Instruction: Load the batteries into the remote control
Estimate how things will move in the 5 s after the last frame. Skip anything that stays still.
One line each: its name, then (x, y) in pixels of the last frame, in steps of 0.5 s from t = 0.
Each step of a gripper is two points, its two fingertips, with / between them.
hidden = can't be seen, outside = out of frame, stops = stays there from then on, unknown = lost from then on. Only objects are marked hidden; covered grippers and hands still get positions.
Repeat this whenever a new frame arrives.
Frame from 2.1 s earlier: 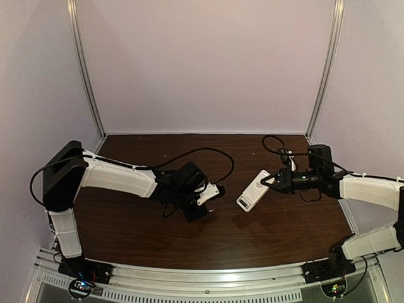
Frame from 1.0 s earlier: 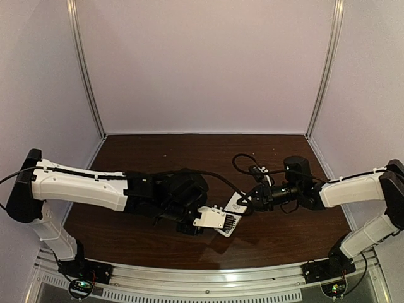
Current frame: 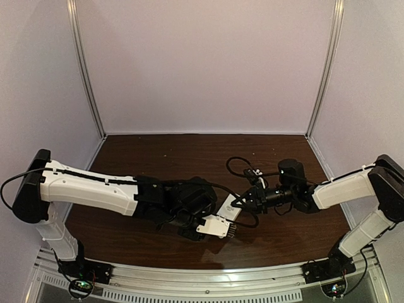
white remote control: (226, 216) (226, 216) (225, 212) (223, 206) (220, 197) (221, 190) (222, 187) stops
purple battery: hidden hidden hidden hidden (207, 206) (208, 199) (208, 196) stops
robot's left gripper: (211, 225)/(210, 227) (213, 222)/(211, 230) (212, 214)/(211, 220) (209, 194)/(209, 209) (192, 166)/(200, 177) (200, 183)/(206, 189) (202, 184)/(206, 188) (203, 186)/(206, 189) (205, 188)/(206, 189) (207, 190)/(208, 190) (215, 193)/(215, 193)
robot's right gripper: (232, 204)/(233, 206) (231, 204)/(232, 205) (229, 202)/(230, 203) (228, 198)/(228, 199) (228, 185)/(228, 187) (230, 179)/(230, 181) stops

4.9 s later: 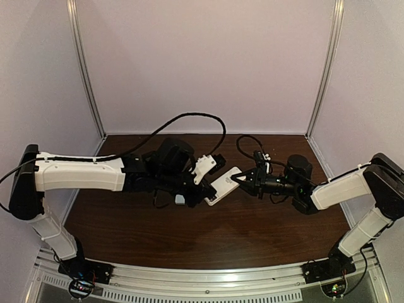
white remote control: (223, 186) (223, 186) (223, 186) (224, 186) (229, 185) (233, 183) (238, 182) (241, 182) stops
purple battery: (211, 195) (211, 194) (211, 195) (211, 196) (216, 194) (221, 193) (226, 191) (230, 191) stops
robot's left gripper: (215, 193)/(215, 194) (194, 166)/(203, 175) (194, 180)/(202, 190) (201, 190)/(208, 199) (204, 190)/(210, 199) (207, 191)/(213, 198) (190, 169)/(202, 183) (173, 176)/(177, 198) (179, 180)/(178, 202) (181, 189)/(179, 208) (181, 194)/(180, 208)
robot's right gripper: (232, 177)/(232, 180) (232, 177)/(232, 179) (232, 176)/(233, 178) (230, 177)/(230, 179) (230, 177)/(230, 179) (230, 177)/(230, 179) (240, 173)/(241, 175) (250, 173)/(250, 175) stops

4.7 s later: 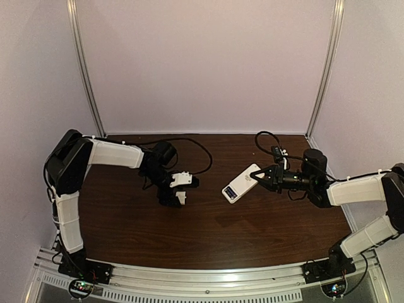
white remote control: (242, 183) (242, 183) (242, 182) (242, 182) (242, 181) (241, 180) (237, 177) (234, 177) (232, 179) (231, 181) (230, 183)
purple battery: (232, 192) (232, 191) (231, 190) (231, 189) (231, 189) (229, 187) (224, 183) (221, 182) (219, 184) hidden hidden
white battery cover: (181, 198) (180, 201) (183, 207) (185, 211) (185, 211) (191, 205) (202, 192) (210, 186) (214, 186) (216, 187) (215, 189)
robot's left gripper: (182, 190)/(180, 207) (181, 196)/(181, 209) (180, 184)/(180, 198) (182, 199)/(182, 220) (185, 204)/(185, 219) (187, 202)/(188, 214) (206, 182)/(212, 197) (206, 180)/(213, 194) (211, 180)/(218, 193) (212, 182)/(220, 195) (213, 186)/(219, 199)
robot's right gripper: (251, 175)/(252, 176) (251, 174)/(252, 176) (251, 173)/(251, 175) (251, 173)/(251, 175) (251, 173)/(251, 175) (251, 171)/(251, 172) (244, 168)/(245, 170) (242, 172)/(243, 174) (240, 172)/(240, 174) (239, 175)/(240, 177) (238, 177)/(239, 180)

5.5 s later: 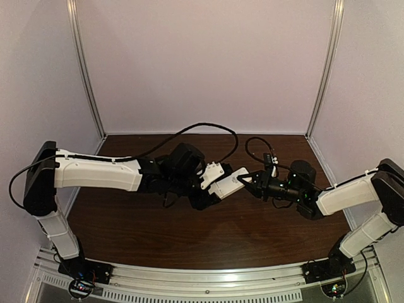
white remote control: (230, 184) (229, 181) (229, 181) (228, 183) (227, 186) (226, 185) (223, 191) (215, 206) (211, 213) stops
purple battery: hidden hidden (215, 189) (214, 191) (214, 193) hidden hidden hidden hidden hidden (201, 218)
white battery cover: (215, 191) (213, 193) hidden hidden (169, 205) stops
robot's left gripper: (212, 187)/(219, 201) (208, 193)/(216, 209) (208, 188)/(216, 206) (209, 185)/(218, 207) (208, 180)/(218, 205) (219, 180)/(227, 199) (220, 183)/(227, 197) (207, 204)/(213, 217) (207, 209)/(214, 220) (200, 197)/(213, 216) (163, 188)/(176, 199)
robot's right gripper: (238, 178)/(238, 180) (237, 174)/(237, 176) (237, 174)/(237, 176) (236, 176)/(236, 178) (235, 180)/(236, 182) (234, 180)/(234, 182) (233, 176)/(234, 181) (252, 164)/(259, 172) (254, 167)/(261, 174) (255, 167)/(263, 173) (252, 177)/(258, 180)

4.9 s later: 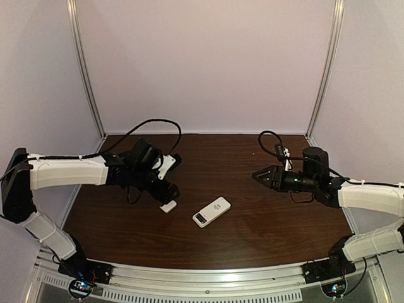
white battery cover: (168, 206) (168, 206) (173, 205) (189, 180) (198, 166) (197, 168) (196, 171) (194, 175) (191, 175) (206, 164) (201, 193)
robot's left gripper: (164, 183)/(179, 195) (165, 203)/(172, 209) (172, 209)/(172, 209) (196, 176)/(196, 176) (192, 174)/(192, 174) (190, 176)/(190, 176) (188, 177)/(188, 178) (185, 179)/(185, 179) (197, 162)/(179, 175) (144, 115)/(154, 144) (181, 181)/(185, 211)
robot's right gripper: (252, 175)/(258, 178) (252, 179)/(258, 182) (251, 175)/(256, 176) (247, 166)/(250, 165) (230, 155)/(225, 146) (209, 179)/(204, 167) (204, 180)/(200, 173) (200, 180)/(198, 175) (197, 181)/(197, 181) (209, 168)/(209, 168) (204, 196)/(204, 196)

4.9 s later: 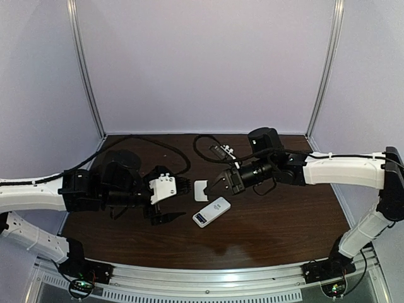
white battery cover: (201, 191) (198, 201) (197, 202) (196, 204) (195, 214) (194, 217) (200, 218) stops
robot's left gripper: (179, 179)/(184, 212) (190, 191)/(191, 218) (195, 193)/(195, 213) (195, 194)/(197, 213) (191, 210)/(198, 224) (188, 217)/(196, 227) (194, 217)/(201, 227) stops
robot's right gripper: (205, 192)/(205, 192) (200, 202)/(200, 202) (199, 203)/(199, 203) (204, 195)/(206, 197) (222, 178)/(228, 179) (224, 190)/(231, 189) (222, 198)/(227, 197) (224, 203)/(229, 203) (226, 206)/(231, 206) (226, 193)/(233, 194) (226, 188)/(233, 190)

